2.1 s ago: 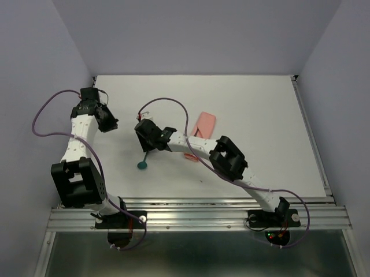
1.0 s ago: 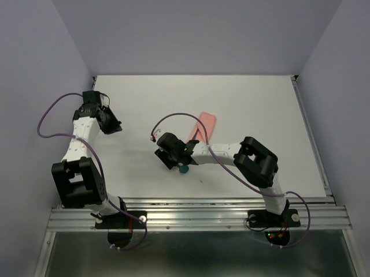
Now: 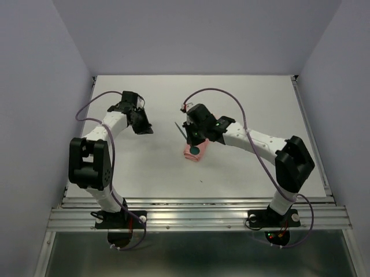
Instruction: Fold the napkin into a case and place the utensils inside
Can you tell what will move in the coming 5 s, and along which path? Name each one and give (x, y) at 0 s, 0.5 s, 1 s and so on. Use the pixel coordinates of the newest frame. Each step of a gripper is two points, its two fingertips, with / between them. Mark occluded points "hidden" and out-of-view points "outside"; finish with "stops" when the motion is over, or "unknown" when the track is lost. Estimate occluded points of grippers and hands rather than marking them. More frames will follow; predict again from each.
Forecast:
teal spoon: (187, 139) (201, 143) (211, 148) (214, 154) (215, 146) (215, 141) (216, 137) stops
pink folded napkin: (200, 136) (203, 137) (205, 138) (208, 138) (211, 136) (211, 136) stops
dark knife: (198, 129) (199, 131) (201, 132) (203, 133) (205, 131) (206, 130) stops
robot's left gripper: (152, 132)/(152, 132) (184, 141)/(184, 141) (199, 151)/(199, 151) (194, 150)/(194, 150) (192, 148)/(192, 148) stops
robot's right gripper: (189, 142)/(189, 142) (208, 148)/(208, 148) (211, 153)/(211, 153) (215, 158)/(215, 158) (215, 149)/(215, 149) (216, 148)/(216, 148) (216, 140)/(216, 140) (214, 137)/(218, 137) (217, 141)/(219, 141) (217, 140)/(217, 140) (216, 138)/(216, 138)

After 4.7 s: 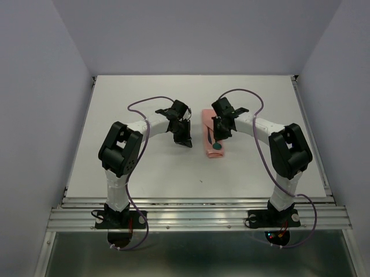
robot's left gripper: (192, 146)/(192, 146) (192, 146)/(192, 146) (192, 147)/(192, 147) (192, 148)/(192, 148) (192, 148)/(192, 148) (192, 148)/(192, 148) (192, 148)/(192, 148) (210, 143)/(210, 143) (213, 150)/(213, 150) stops

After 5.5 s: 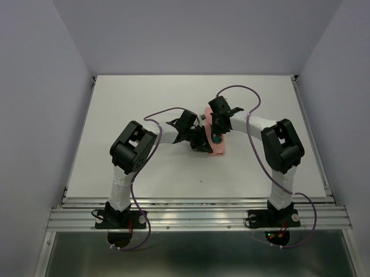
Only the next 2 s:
robot's left gripper: (212, 151)/(212, 151) (213, 152)/(213, 152) (212, 152)/(212, 152) (209, 143)/(211, 143) (196, 117)/(199, 116)
robot's right gripper: (218, 132)/(218, 132) (214, 132)/(219, 132) (214, 129)/(224, 130) (246, 120)/(265, 127) (264, 120)/(281, 131)

